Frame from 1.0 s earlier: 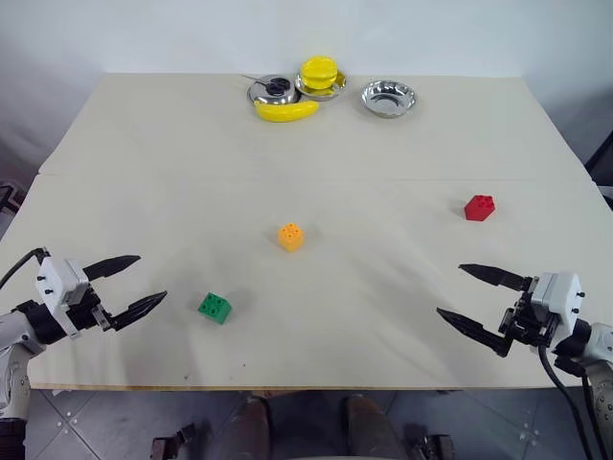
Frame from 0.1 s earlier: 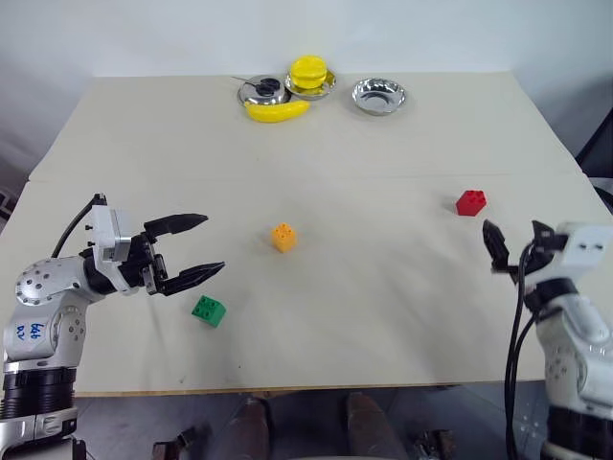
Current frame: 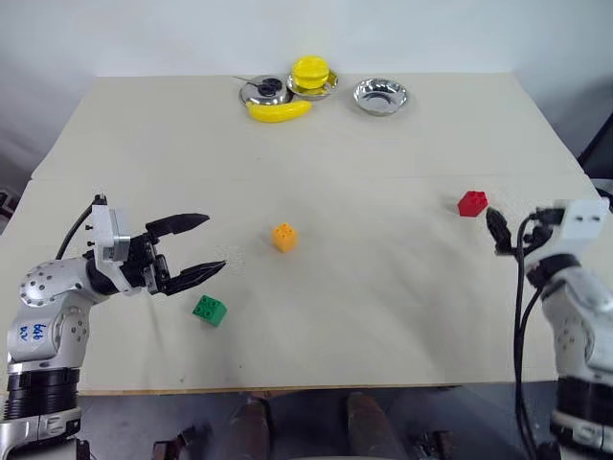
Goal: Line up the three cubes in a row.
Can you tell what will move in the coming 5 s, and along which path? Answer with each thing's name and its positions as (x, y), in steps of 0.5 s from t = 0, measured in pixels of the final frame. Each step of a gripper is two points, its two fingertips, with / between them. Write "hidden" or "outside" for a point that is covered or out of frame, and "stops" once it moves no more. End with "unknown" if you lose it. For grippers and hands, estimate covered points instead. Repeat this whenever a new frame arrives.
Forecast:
red cube: (472, 203) (472, 203) (472, 202) (403, 278) (392, 264) (391, 267) (390, 269) (394, 269) (395, 270) stops
green cube: (210, 310) (209, 311) (208, 311) (209, 311) (211, 311) (210, 311) (209, 311) (214, 308) (217, 308) (220, 308) (247, 303)
left gripper: (210, 217)/(227, 262) (221, 223)/(237, 268) (220, 223)/(237, 267) (222, 240)/(234, 286) (218, 244)/(229, 289) (180, 260)/(196, 297) (132, 280)/(154, 307) (109, 298)/(133, 320) (153, 299)/(174, 317) (198, 300)/(216, 315) (243, 294)/(258, 313)
right gripper: (536, 209)/(488, 208) (496, 199)/(458, 201) (484, 197)/(462, 199) (398, 264)/(397, 289) (387, 251)/(387, 275) (393, 251)/(395, 284) (403, 247)/(408, 292) (409, 250)/(416, 304) (414, 260)/(419, 314) (419, 270)/(422, 324) (427, 277)/(428, 330)

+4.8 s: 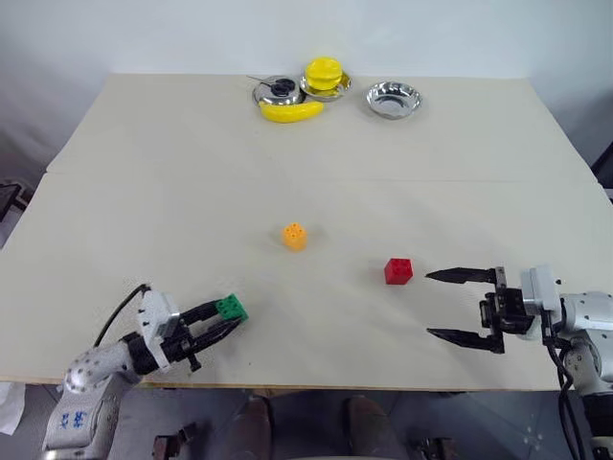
green cube: (231, 310) (272, 294) (314, 279) (335, 270) stops
orange cube: (294, 237) hidden hidden hidden (299, 235) (299, 235) (298, 236) (295, 238) (289, 242) (271, 255) (265, 263)
left gripper: (225, 301)/(242, 319) (269, 284)/(282, 304) (313, 267)/(321, 289) (329, 258)/(334, 283) (296, 262)/(300, 301) (263, 256)/(274, 296) (231, 244)/(252, 276) (255, 229)/(275, 255) (277, 231)/(292, 251) (275, 244)/(282, 264) (271, 252)/(275, 274)
right gripper: (424, 276)/(426, 330) (431, 277)/(430, 331) (437, 279)/(434, 333) (440, 279)/(435, 333) (436, 271)/(430, 324) (445, 263)/(435, 314) (463, 255)/(445, 302) (473, 259)/(451, 304) (475, 259)/(450, 303) (471, 262)/(448, 308) (463, 265)/(444, 312)

